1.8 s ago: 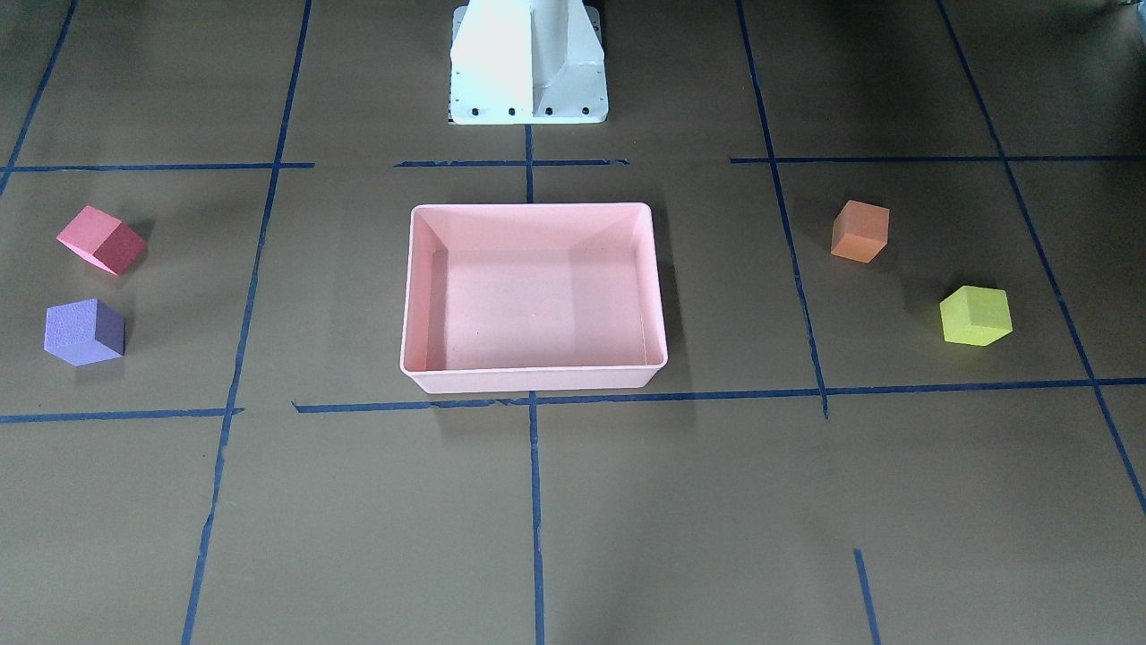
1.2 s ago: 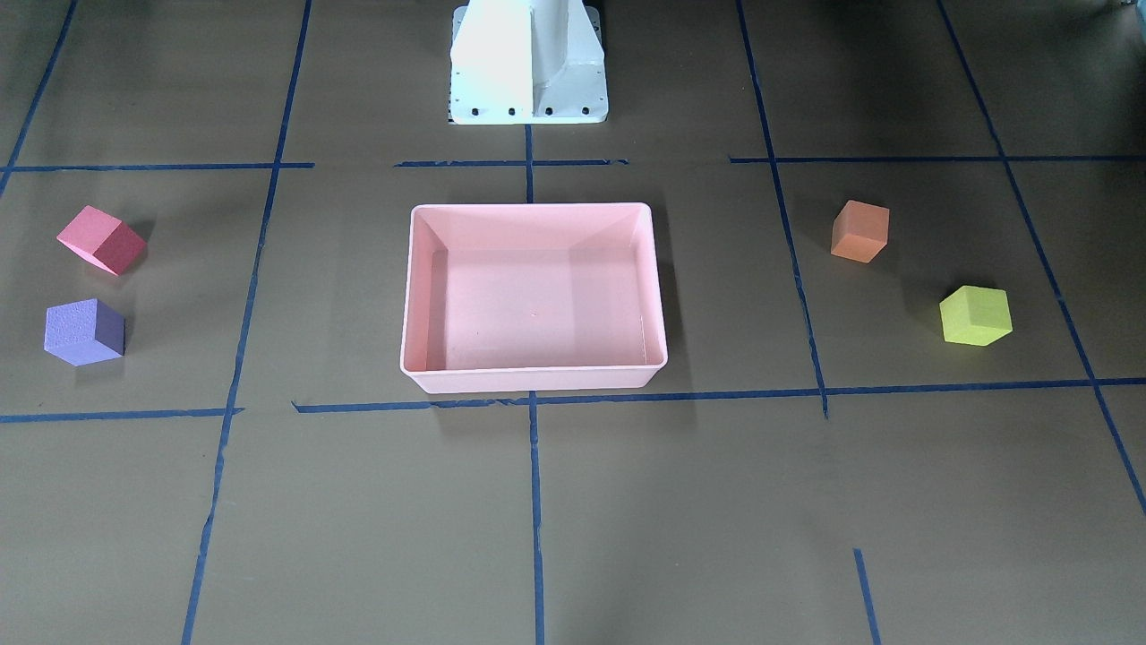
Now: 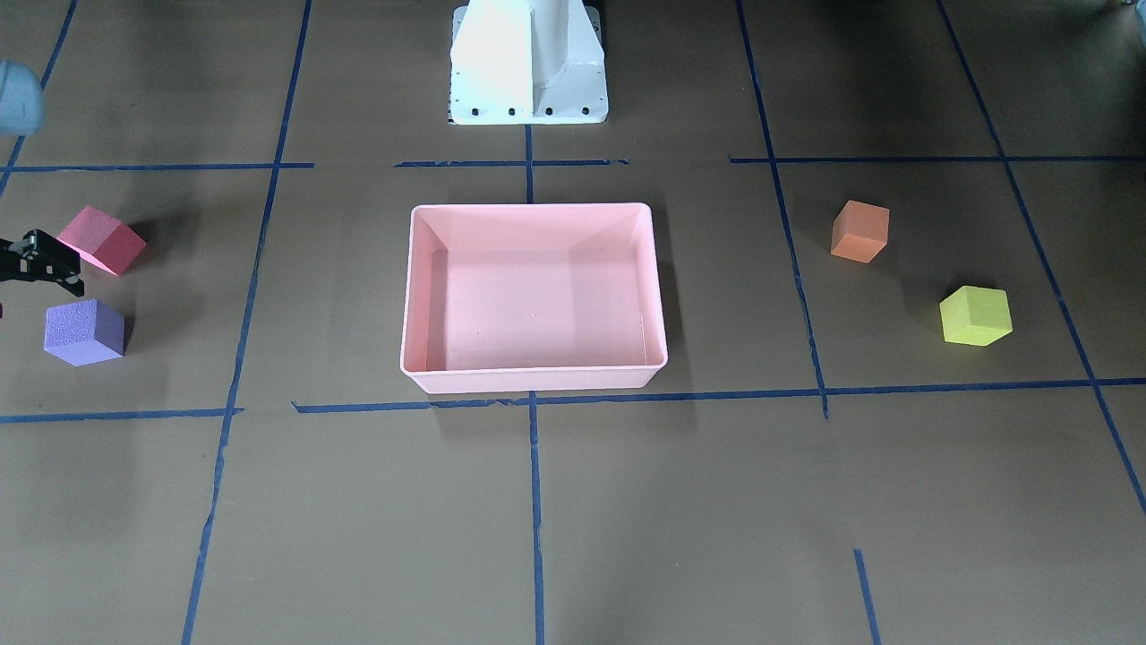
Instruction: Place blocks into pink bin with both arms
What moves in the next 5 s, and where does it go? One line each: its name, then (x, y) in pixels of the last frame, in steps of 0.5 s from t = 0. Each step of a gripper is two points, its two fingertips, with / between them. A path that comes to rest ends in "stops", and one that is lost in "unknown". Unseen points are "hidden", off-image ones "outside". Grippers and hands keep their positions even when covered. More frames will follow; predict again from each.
purple block: (84, 331) (84, 331) (84, 331) (89, 331) (131, 325) (229, 307) (408, 273) (476, 272) stops
robot's left gripper: outside/(1142, 186) outside/(1142, 186) outside/(1142, 186) outside/(1142, 186) outside/(1142, 186) outside/(1143, 187) outside/(1143, 187) outside outside/(1142, 268) (1116, 311)/(1048, 299) (1032, 309)/(972, 298)
robot's right gripper: (79, 292)/(5, 313) (96, 314)/(22, 331) (112, 330)/(45, 347) (114, 335)/(68, 346) (168, 326)/(122, 334) (333, 300)/(287, 299) (475, 257)/(432, 251) (510, 240)/(444, 232) (453, 252)/(380, 247) (286, 272)/(201, 281) (112, 266)/(21, 290)

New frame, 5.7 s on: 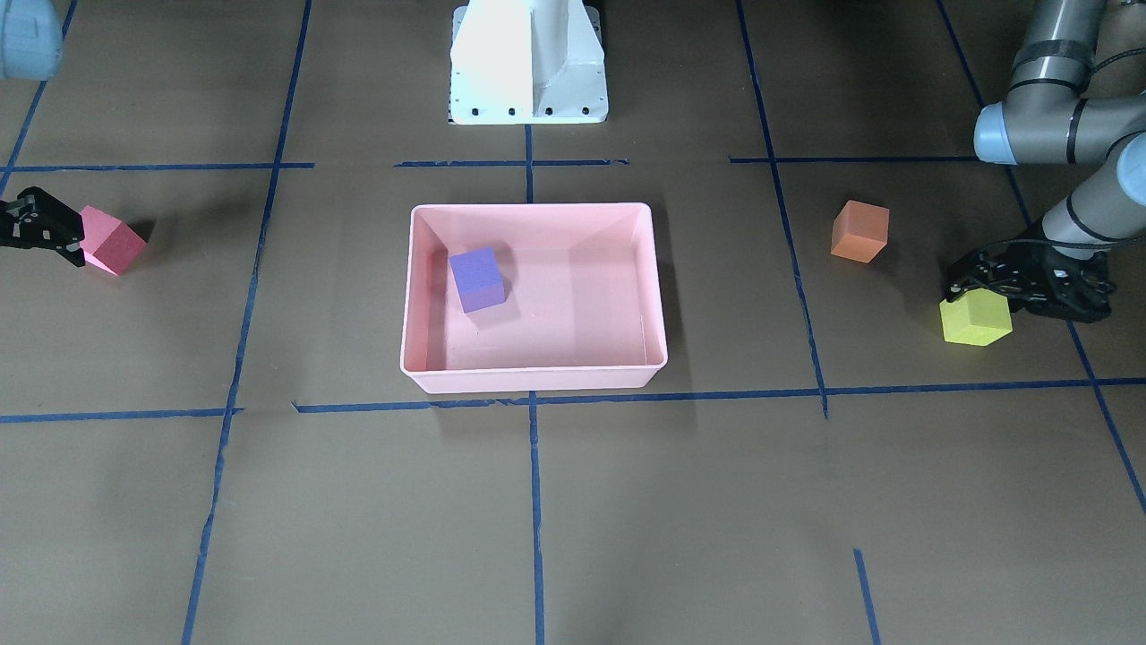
yellow block: (976, 315) (957, 318) (939, 321) (828, 307) (692, 278) (587, 265) (558, 287) (546, 296) stops
pink-red block: (102, 240) (102, 240) (102, 240) (102, 240) (102, 240) (102, 240) (102, 240) (102, 240) (102, 240) (125, 241) (149, 241)
robot's left gripper: (998, 310)/(941, 300) (975, 316)/(936, 310) (941, 318)/(907, 313) (835, 303)/(800, 299) (657, 253)/(618, 253) (624, 231)/(562, 231) stops
robot's right gripper: (77, 259)/outside (74, 257)/outside (71, 249)/outside (59, 237)/outside (52, 222)/outside (85, 209)/(14, 242) (97, 195)/(34, 235) (91, 189)/(37, 233) (108, 205)/(58, 249) (126, 212)/(80, 254) (149, 222)/(114, 248)

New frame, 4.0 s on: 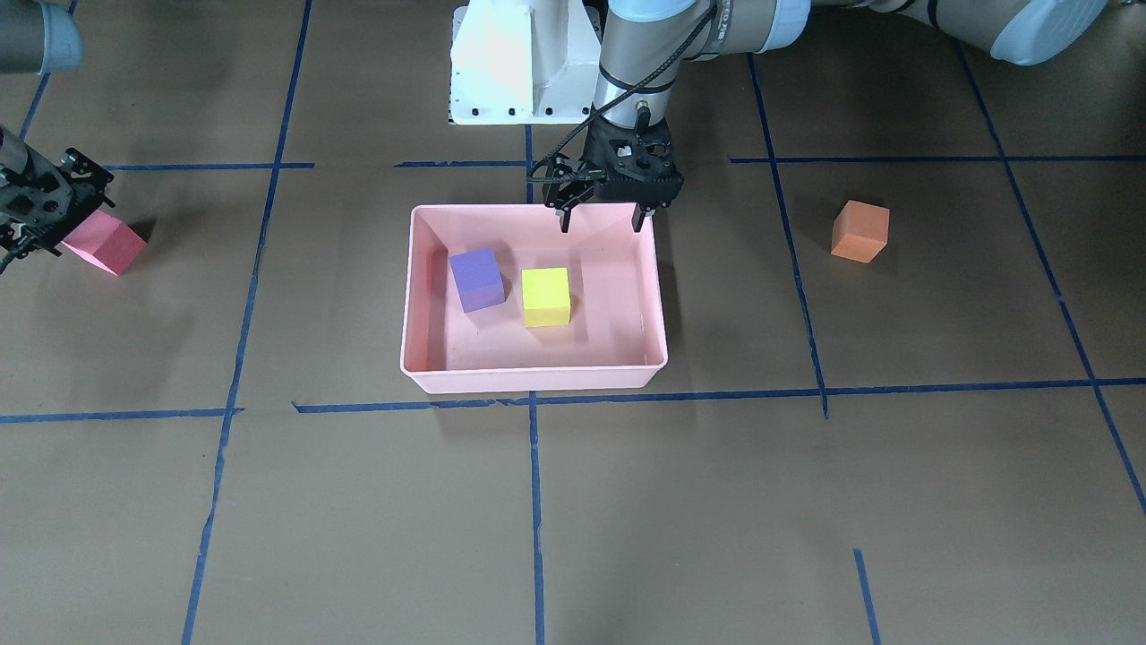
pink-red block: (102, 240) (126, 241) (151, 241) (175, 242) (274, 246) (374, 251) (444, 283) (495, 331) stops
robot's left gripper: (628, 231)/(562, 231) (628, 231)/(563, 231) (629, 231)/(564, 230) (656, 239)/(591, 233) (734, 259)/(667, 241) (851, 276)/(783, 250) (909, 268)/(844, 240) (934, 253)/(870, 229) (922, 235)/(863, 216) (885, 228)/(828, 212) (876, 236)/(822, 220)
robot's right gripper: (109, 206)/(60, 250) (128, 212)/(82, 254) (151, 222)/(116, 247) (199, 229)/(160, 247) (283, 225)/(238, 236) (392, 231)/(345, 233) (488, 277)/(432, 276) (503, 283)/(433, 283) (480, 270)/(410, 271) (472, 265)/(403, 266) (469, 266)/(400, 267)

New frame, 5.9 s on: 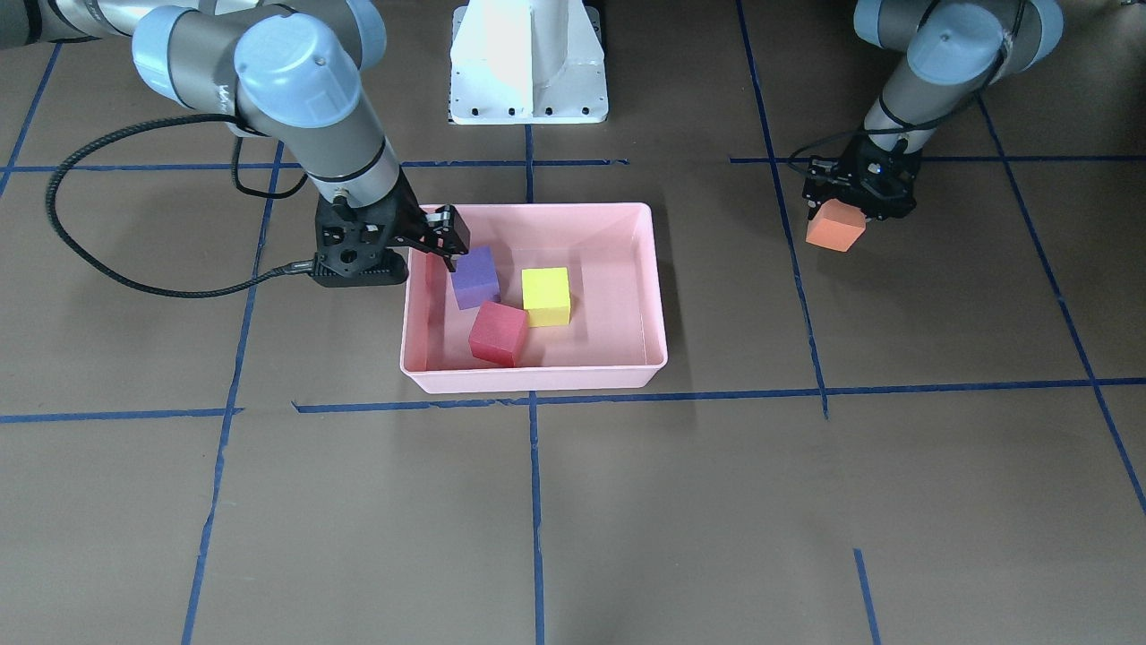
orange block: (836, 224) (765, 209) (679, 220) (602, 267) (610, 274) stops
robot's left gripper: (841, 231)/(807, 221) (788, 210)/(748, 201) (688, 210)/(646, 205) (644, 223)/(573, 218) (741, 237)/(669, 226) (958, 275)/(878, 252) outside/(1134, 259) outside outside stops
robot's right gripper: (451, 266)/(381, 269) (367, 269)/(294, 280) (253, 269)/(176, 289) (135, 248)/(55, 276) (14, 224)/outside outside outside outside stops

